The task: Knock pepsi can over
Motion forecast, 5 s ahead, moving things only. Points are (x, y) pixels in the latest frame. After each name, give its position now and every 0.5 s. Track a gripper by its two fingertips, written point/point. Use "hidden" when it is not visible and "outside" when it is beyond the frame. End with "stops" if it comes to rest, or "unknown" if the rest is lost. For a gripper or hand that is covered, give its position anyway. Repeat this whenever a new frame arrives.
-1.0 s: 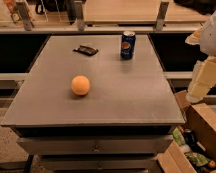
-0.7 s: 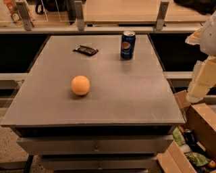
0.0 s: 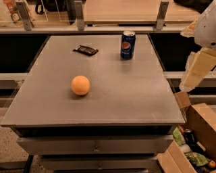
blue pepsi can: (128, 45) (128, 45) (128, 45) (128, 45) (128, 45) (128, 45) (127, 45) (126, 45) (124, 44) (129, 41) (130, 43)
robot gripper: (184, 89)/(181, 34) (175, 78)/(176, 29) (166, 71)/(168, 29) (155, 66)/(159, 29) (140, 60)/(150, 28) (132, 59)/(142, 29) (124, 57)/(135, 31) (119, 55)/(128, 33) (118, 50)/(124, 37) (123, 48)/(129, 34) (125, 52)/(130, 37)

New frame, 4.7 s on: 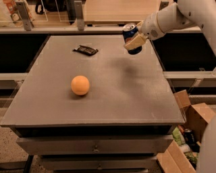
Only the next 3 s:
blue pepsi can: (132, 39) (129, 45) (130, 51) (135, 57) (136, 63) (135, 69) (135, 75)
robot gripper: (126, 47)/(131, 32) (125, 55)/(129, 40) (128, 61)/(131, 46) (135, 68)/(134, 52) (139, 73)/(137, 56) (141, 78)/(138, 60) (144, 84)/(140, 63)

